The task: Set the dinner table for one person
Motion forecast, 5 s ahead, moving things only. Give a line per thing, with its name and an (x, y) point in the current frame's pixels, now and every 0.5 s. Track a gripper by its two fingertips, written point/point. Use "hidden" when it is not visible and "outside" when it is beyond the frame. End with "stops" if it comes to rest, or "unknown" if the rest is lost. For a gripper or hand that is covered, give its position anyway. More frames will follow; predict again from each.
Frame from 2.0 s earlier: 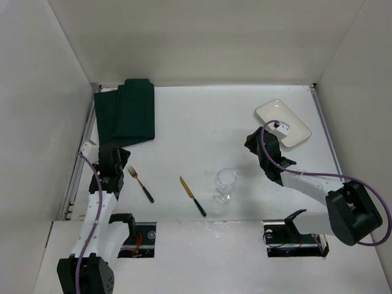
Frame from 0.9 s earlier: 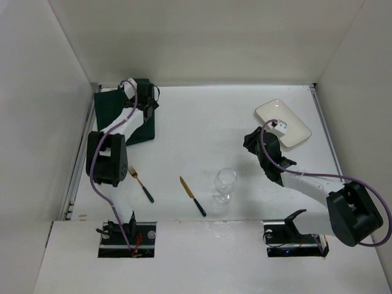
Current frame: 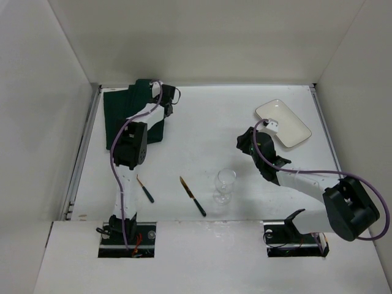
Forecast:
dark green cloth placemat: (135, 115) (149, 116) (154, 116) (154, 116) (157, 115) (181, 118) (196, 124) stops
robot's left gripper: (161, 115)/(163, 114) (166, 121)/(171, 118) (143, 142)/(148, 134) (141, 137)/(143, 130) (150, 127)/(151, 126) (225, 118)/(226, 118) (208, 130)/(216, 129) (154, 158)/(160, 152) (148, 160)/(153, 153) (145, 156)/(149, 150) (147, 152)/(148, 151)
robot's right gripper: (238, 137)/(245, 140) (238, 136)/(245, 138) (237, 137)/(243, 139) (234, 138)/(241, 140) (234, 137)/(241, 139) (245, 133)/(252, 137) (245, 138)/(253, 144) (248, 142)/(255, 148) (244, 147)/(251, 152) (243, 150)/(246, 153) (244, 151)/(244, 151)

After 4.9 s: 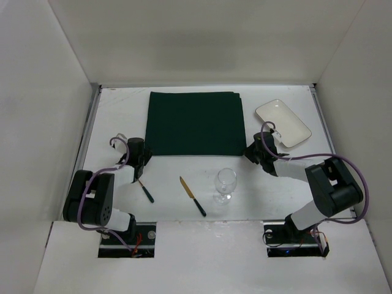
dark green cloth placemat: (196, 124) (196, 130) (198, 137) (199, 141) stops
white rectangular plate: (284, 123) (284, 123) (284, 123) (284, 123) (284, 123) (284, 123) (284, 123) (284, 123) (283, 121) (275, 116) (226, 114)
robot's left gripper: (147, 153)/(148, 151) (145, 157)/(146, 156) (147, 167)/(148, 165) (148, 173)/(149, 172) (141, 166)/(145, 162) (164, 142)/(169, 138) (169, 143)/(174, 139) (168, 141)/(173, 137) (168, 141)/(174, 138) (166, 142)/(172, 138) (160, 142)/(166, 138)
robot's right gripper: (244, 151)/(244, 151) (245, 151)/(245, 151) (250, 163)/(250, 163) (251, 168)/(251, 168) (255, 161)/(262, 168) (261, 144)/(261, 144) (297, 136)/(301, 142) (294, 144)/(297, 150) (292, 140)/(292, 140) (292, 137)/(292, 137) (249, 123)/(249, 123)

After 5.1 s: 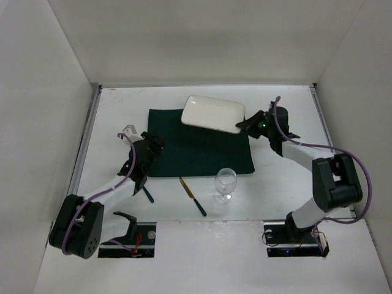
white rectangular plate: (213, 114) (198, 126) (192, 134) (194, 140) stops
robot's right gripper: (237, 125)/(237, 125) (222, 131)/(222, 131) (216, 137)/(216, 137) (218, 144)/(218, 144) (219, 142)/(219, 142) (220, 142)/(220, 142) (221, 145)/(224, 146) (224, 134)/(233, 137) (234, 138)/(236, 138) (231, 170)/(239, 167) (228, 170)/(232, 169)

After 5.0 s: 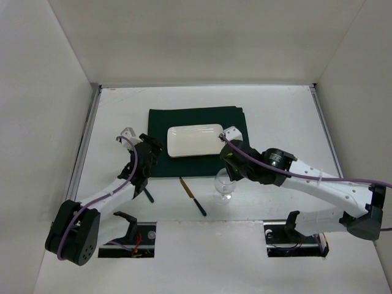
clear wine glass: (225, 185) (221, 184) (219, 146) (231, 116) (238, 108) stops
robot's right gripper: (228, 170)/(232, 169) (231, 169)/(231, 169) (233, 138)/(233, 138) (245, 104)/(245, 104) (252, 96)/(252, 96) (252, 96)/(253, 95) (246, 95)/(252, 94) (250, 89)/(257, 89) (207, 139)/(207, 139) (196, 196)/(201, 192) (197, 205)/(199, 202)

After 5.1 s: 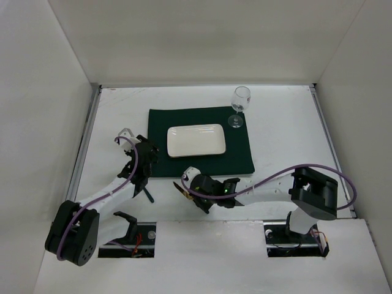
gold knife with green handle: (190, 197) (200, 162) (236, 141) (236, 147) stops
gold fork with green handle: (141, 184) (141, 184) (141, 184) (141, 184) (141, 184) (141, 184) (141, 184) (141, 184) (138, 183) hidden (160, 146)
robot's left gripper: (146, 145)/(151, 141) (143, 145)/(148, 140) (144, 145)/(150, 140) (146, 146)/(152, 142) (148, 145)/(153, 141) (136, 166)/(140, 162) (140, 192)/(145, 188) (144, 193)/(148, 189) (139, 187)/(141, 185) (159, 150)/(162, 149) (160, 149)/(163, 149)
robot's right gripper: (197, 204)/(198, 203) (206, 172)/(206, 172) (238, 152)/(238, 152) (237, 154)/(237, 154) (233, 149)/(242, 149) (225, 151)/(225, 151) (218, 154)/(223, 154) stops

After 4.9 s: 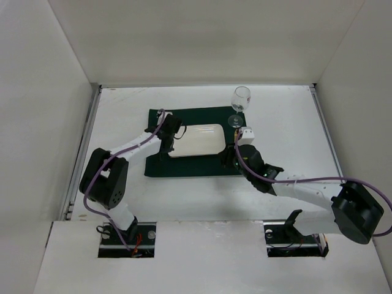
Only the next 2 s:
robot's left gripper: (161, 149)/(163, 149) (158, 154)/(161, 154) (152, 153)/(161, 154) (148, 141)/(151, 140) (125, 156)/(132, 149)
robot's right gripper: (219, 154)/(223, 153) (219, 153)/(224, 153) (220, 153)/(225, 152) (225, 152)/(225, 152) (252, 141)/(260, 144)

